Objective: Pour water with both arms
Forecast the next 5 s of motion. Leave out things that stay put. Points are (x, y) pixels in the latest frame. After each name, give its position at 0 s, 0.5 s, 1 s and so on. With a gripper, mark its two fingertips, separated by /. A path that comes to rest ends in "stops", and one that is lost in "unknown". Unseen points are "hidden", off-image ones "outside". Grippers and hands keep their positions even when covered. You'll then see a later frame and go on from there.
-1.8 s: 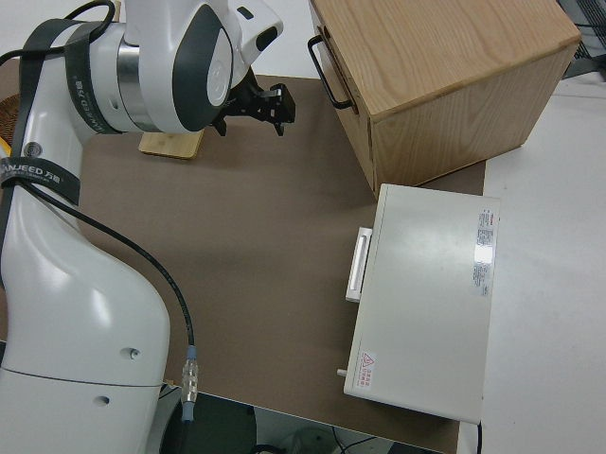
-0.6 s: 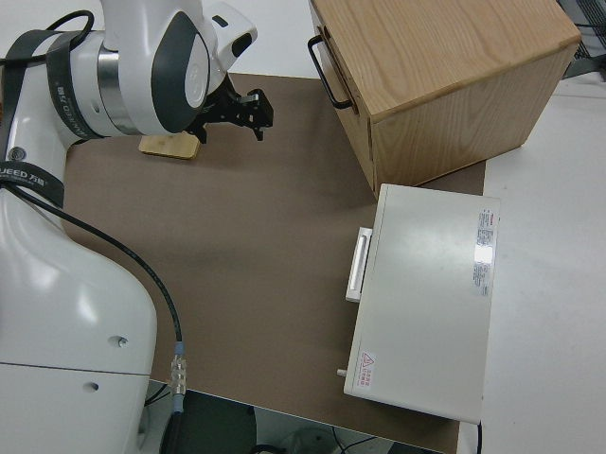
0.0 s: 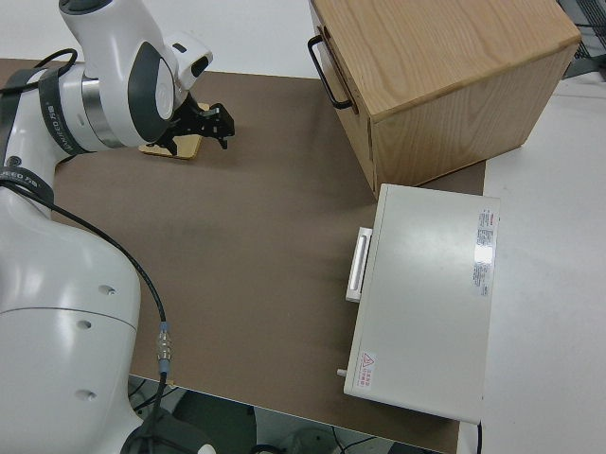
pink mug: hidden hidden hidden (163, 91) (163, 91) (163, 91) (173, 89) (187, 87) (197, 110) (204, 145) (161, 169)
robot's right gripper: (213, 145)/(170, 151) (196, 138)/(157, 144) (189, 116)/(151, 122) (189, 95)/(157, 105) (179, 94)/(174, 96) (180, 91)/(179, 92) (186, 89)/(184, 90) (200, 82)/(198, 83) (219, 85)/(217, 86) (225, 131)/(223, 132) (186, 176)/(184, 177)

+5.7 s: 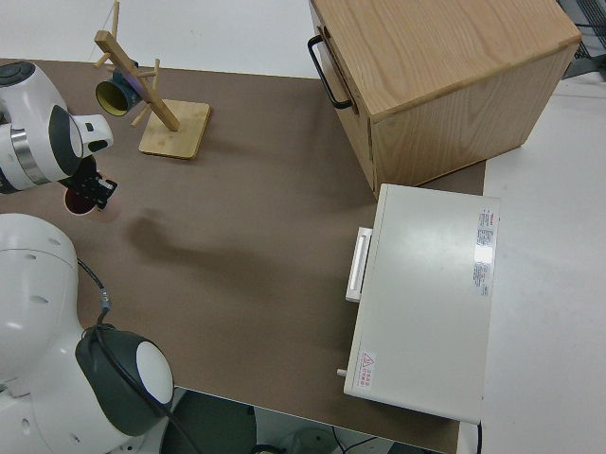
pink mug: (87, 196) (79, 201) (74, 204) stops
robot's left gripper: outside outside outside outside outside (26, 224)/(7, 216) (36, 232)/(18, 225) (35, 238)/(17, 230) (30, 241)/(12, 233) stops
robot's right gripper: (99, 206)/(97, 205) (78, 217)/(76, 216) (86, 215)/(73, 208) (83, 205)/(51, 187) (89, 179)/(52, 158) (166, 153)/(124, 142) (254, 138)/(205, 132) (289, 142)/(237, 143) (296, 144)/(243, 146) (289, 142)/(236, 145) (286, 142)/(233, 145)

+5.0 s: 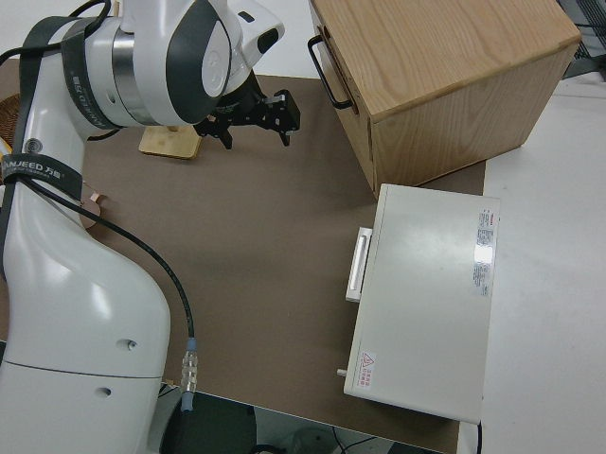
robot's left gripper: (27, 239)/(8, 231) (29, 234)/(10, 226) (30, 223)/(11, 216) (27, 216)/(9, 212) outside outside outside outside outside outside outside

